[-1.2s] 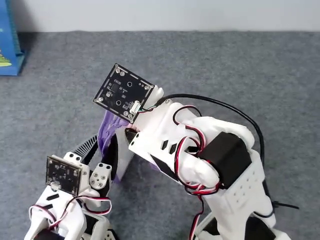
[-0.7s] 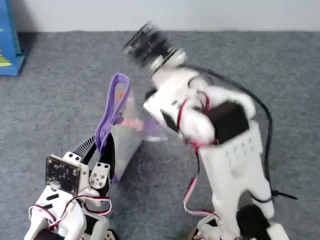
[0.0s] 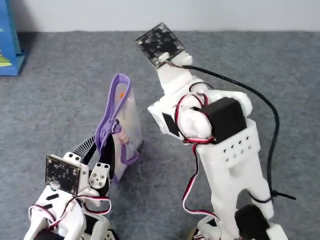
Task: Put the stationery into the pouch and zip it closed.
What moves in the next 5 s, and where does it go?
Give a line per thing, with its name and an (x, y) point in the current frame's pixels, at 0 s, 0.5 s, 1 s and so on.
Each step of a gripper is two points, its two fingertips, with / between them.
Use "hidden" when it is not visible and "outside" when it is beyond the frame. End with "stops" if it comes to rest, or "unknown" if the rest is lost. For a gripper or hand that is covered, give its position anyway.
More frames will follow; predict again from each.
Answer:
clear pouch with purple zipper: (119, 127) (119, 128) (119, 128) (118, 128) (120, 127) (121, 126) (122, 125) (123, 123) (127, 116) (136, 111) (152, 110)
left gripper: (102, 132)/(110, 133) (101, 133)/(110, 133) (101, 133)/(110, 134) (100, 133)/(108, 134) (102, 132)/(110, 132) (104, 131)/(112, 132) (104, 131)/(112, 132) (105, 131)/(113, 132) (103, 133)/(112, 133) (97, 134)/(112, 134) (86, 133)/(116, 133)
right gripper: (158, 104)/(174, 95) (137, 124)/(151, 114) (119, 140)/(130, 130) (119, 133)/(124, 129) (128, 114)/(133, 111) (139, 91)/(143, 88) (150, 71)/(154, 68) (159, 62)/(163, 59) (172, 64)/(177, 62) (185, 78)/(194, 76) (197, 103)/(210, 99)

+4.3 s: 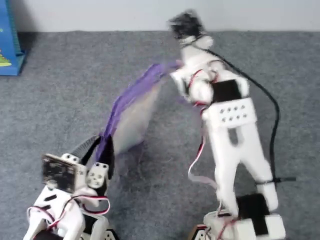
clear pouch with purple zipper: (130, 111) (145, 110) (161, 110) (166, 121) stops
left gripper: (102, 134)/(110, 134) (90, 133)/(115, 133) (79, 132)/(119, 132) (81, 136)/(121, 138) (83, 139)/(110, 140) (84, 141)/(95, 141) (90, 148)/(98, 149) (97, 157)/(103, 157) (98, 161)/(103, 161) stops
right gripper: (181, 68)/(187, 67) (192, 93)/(204, 90) (203, 118)/(220, 113) (206, 151)/(223, 146) (208, 157)/(223, 153) (210, 155)/(223, 154) (213, 160)/(223, 160) (217, 167)/(224, 167) (222, 170)/(228, 170) stops

